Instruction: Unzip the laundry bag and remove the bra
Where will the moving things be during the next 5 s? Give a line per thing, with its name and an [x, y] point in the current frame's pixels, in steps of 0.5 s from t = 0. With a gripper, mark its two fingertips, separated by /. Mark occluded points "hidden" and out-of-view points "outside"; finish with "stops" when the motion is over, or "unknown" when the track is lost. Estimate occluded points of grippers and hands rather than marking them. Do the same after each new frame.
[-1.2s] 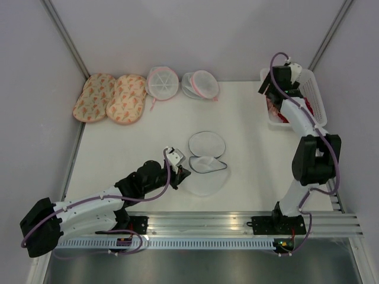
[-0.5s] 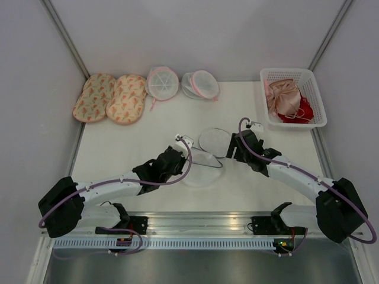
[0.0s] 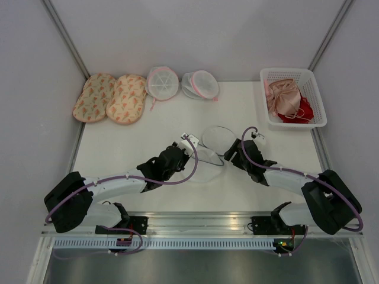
white mesh laundry bag with dark zipper: [208, 156] [209, 154] [211, 152] [212, 164] [209, 167] [203, 174] [203, 175] [203, 175] [203, 176] stops
robot's left gripper: [186, 151]/[186, 151] [189, 151]/[189, 151] [187, 146]/[188, 147] [164, 126]/[185, 131] [136, 135]/[157, 132] [136, 139]/[156, 135] [151, 141]/[171, 141] [181, 145]/[199, 148] [187, 153]/[204, 153] [196, 167]/[207, 167] [197, 175]/[197, 175]
robot's right gripper: [226, 153]/[238, 160] [227, 148]/[228, 149] [230, 140]/[230, 140] [232, 148]/[232, 148] [217, 162]/[217, 162] [205, 175]/[215, 170] [216, 160]/[239, 157] [235, 150]/[258, 152] [236, 155]/[255, 160] [230, 151]/[249, 156] [231, 148]/[250, 152]

